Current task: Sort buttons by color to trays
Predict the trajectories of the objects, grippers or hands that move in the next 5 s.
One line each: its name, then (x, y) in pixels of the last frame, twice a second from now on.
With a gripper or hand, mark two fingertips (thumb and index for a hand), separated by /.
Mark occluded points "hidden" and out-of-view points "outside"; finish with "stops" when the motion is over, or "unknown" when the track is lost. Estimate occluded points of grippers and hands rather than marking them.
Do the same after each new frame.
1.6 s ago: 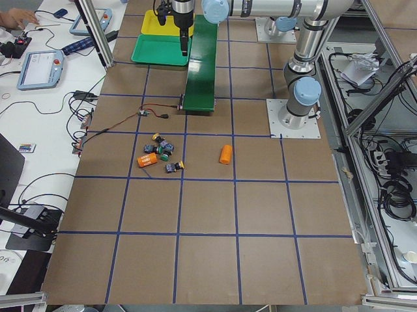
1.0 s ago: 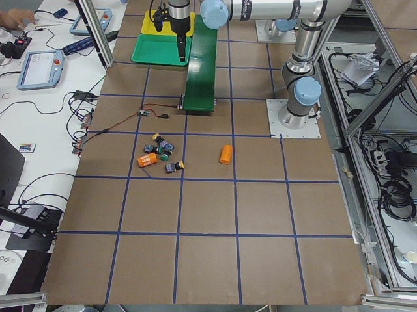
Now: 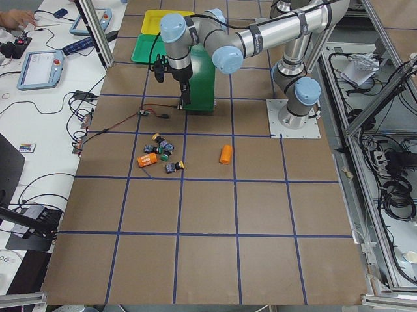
plain orange cylinder: (226, 154) (226, 154) (226, 154) (226, 154) (226, 154) (226, 154) (226, 154) (226, 154) (218, 149) (206, 141) (194, 132)
robot's left gripper: (188, 103)/(186, 87) (191, 107)/(188, 91) (191, 109)/(187, 93) (199, 115)/(191, 101) (213, 144)/(199, 133) (223, 154)/(208, 145) (229, 159)/(214, 151) (231, 161)/(216, 153) (233, 160)/(219, 154) (227, 157)/(219, 153) (203, 139)/(194, 135)

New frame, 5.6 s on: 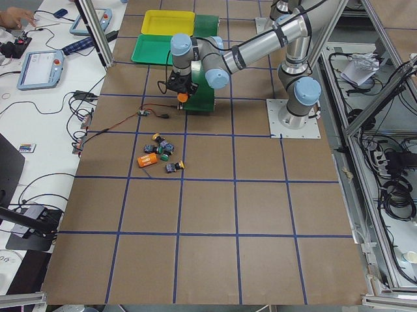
plain orange cylinder: (183, 94) (191, 92) (197, 91) (199, 91) (199, 88) (199, 86) (199, 83) (199, 81) (199, 79) (200, 78) (200, 76)
orange cylinder with white print: (147, 159) (147, 159) (147, 159) (147, 159) (147, 159) (147, 159) (148, 160) (148, 160) (148, 161) (152, 137) (161, 101)
human hand: (30, 21)/(35, 27) (29, 21)/(35, 23) (29, 21)/(35, 22) (29, 20)/(35, 22) (30, 19)/(37, 21) (31, 18)/(39, 19) (30, 17)/(36, 19) (29, 16)/(34, 19) (28, 17)/(33, 22) (30, 21)/(36, 26) (31, 22)/(39, 25)
robot's left gripper: (189, 98)/(180, 95) (199, 92)/(190, 90) (203, 95)/(194, 94) (201, 99)/(184, 95) (166, 128)/(154, 116) (131, 158)/(128, 142) (137, 168)/(135, 152) (146, 172)/(143, 156) (153, 166)/(150, 158) (151, 152)/(148, 144) (169, 97)/(161, 93)

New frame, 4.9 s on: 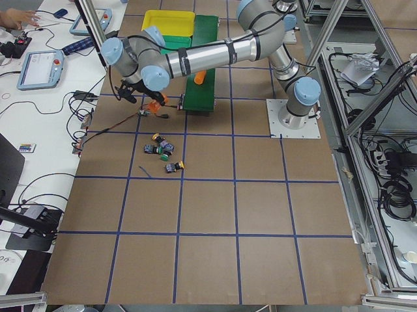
plain orange cylinder: (200, 76) (200, 74) (201, 72) hidden hidden hidden hidden hidden (202, 58) (203, 55) (203, 53)
orange cylinder with white print: (157, 103) (178, 91) (193, 84) (199, 87) (200, 86) (199, 83) (200, 81) (200, 78) (201, 76) (201, 73) (201, 71)
robot's left gripper: (163, 106)/(157, 102) (187, 81)/(179, 80) (199, 82)/(191, 82) (203, 86)/(195, 86) (193, 91)/(181, 87) (163, 120)/(158, 108) (152, 141)/(159, 127) (152, 144)/(163, 132) stops

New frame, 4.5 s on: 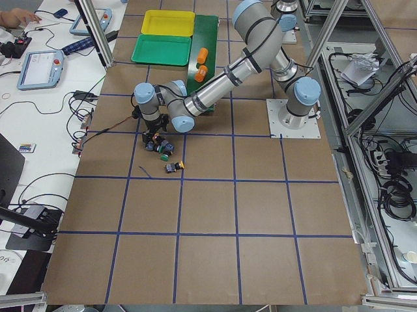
plain orange cylinder: (203, 55) (203, 53) (203, 52) hidden hidden hidden hidden (204, 42) (204, 41) stops
orange cylinder with white print: (201, 73) (201, 71) (201, 69) hidden hidden hidden hidden hidden hidden hidden (203, 53)
yellow push button: (161, 141) (161, 141) (161, 141) (169, 130) (183, 111) (196, 93) (198, 88) (198, 86) (198, 84) (198, 82) (198, 80)
robot's left gripper: (154, 143)/(165, 131) (154, 144)/(163, 133) (155, 144)/(162, 137) (159, 139)/(163, 134) (176, 111)/(176, 106) (195, 96)/(194, 91) (194, 93)/(194, 88) (186, 97)/(186, 84) (159, 118)/(161, 103) (149, 150)/(152, 134) (150, 157)/(153, 141)

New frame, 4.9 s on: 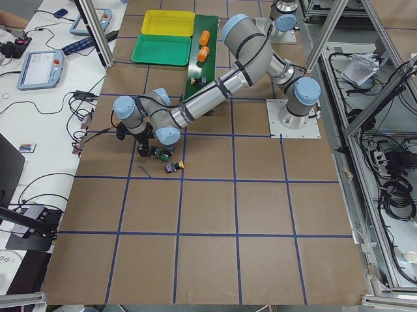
plain orange cylinder: (205, 38) (205, 36) (205, 34) (205, 32) (205, 31) (205, 29) (206, 27) (206, 26) (206, 24) stops
orange cylinder with white print: (203, 53) (204, 51) (204, 49) (204, 48) hidden hidden hidden (204, 41) (204, 39) (205, 37) (205, 36)
yellow push button: (198, 81) (198, 79) (199, 77) (199, 75) hidden hidden hidden (200, 66) (200, 64) (200, 62) (200, 60)
green push button: (152, 150) (163, 131) (173, 111) (182, 96) (189, 92) (194, 89) hidden hidden hidden (196, 81) (196, 78)
robot's left gripper: (150, 156)/(153, 140) (152, 153)/(154, 145) (162, 130)/(163, 123) (184, 99)/(183, 93) (193, 93)/(192, 87) (191, 95)/(189, 85) (176, 121)/(175, 107) (169, 144)/(173, 128) (175, 153)/(171, 139) (175, 157)/(166, 145) (177, 158)/(168, 148)
robot's right gripper: outside outside outside outside outside (200, 8)/(198, 1) (209, 14)/(206, 6) (209, 16)/(208, 8) (204, 17)/(205, 9) (204, 18)/(205, 10) (207, 27)/(207, 19)

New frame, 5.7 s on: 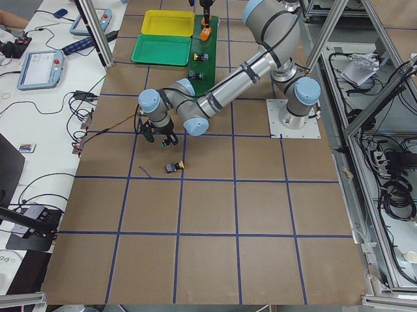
plain orange cylinder: (206, 19) (206, 17) (206, 15) (207, 14) (207, 12) (211, 13) (215, 13) stops
orange cylinder with white print: (205, 33) (205, 31) (205, 30) (205, 28) (206, 26) (206, 25) (206, 23) (206, 22) (206, 20) stops
yellow push button: (201, 57) hidden hidden hidden hidden hidden (202, 45) (202, 44) (202, 42) (202, 40) (203, 39)
green push button: (197, 75) hidden hidden hidden (197, 66) (198, 65) (198, 63) (198, 61) hidden hidden hidden
green push button: (168, 139) (177, 121) (186, 103) (192, 90) (193, 89) (193, 86) (193, 84) (193, 82) hidden hidden hidden
yellow push button: (175, 167) (175, 167) (175, 167) (175, 167) (175, 167) (175, 167) (175, 167) (175, 167) (175, 151) (176, 127) (177, 107)
robot's left gripper: (176, 144)/(172, 138) (185, 112)/(184, 106) (194, 93)/(193, 87) (197, 96)/(196, 89) (189, 102)/(188, 89) (166, 136)/(165, 121) (165, 170)/(162, 153) (174, 175)/(169, 160) (174, 171)/(171, 164) (168, 143)/(167, 136) (179, 103)/(178, 97)

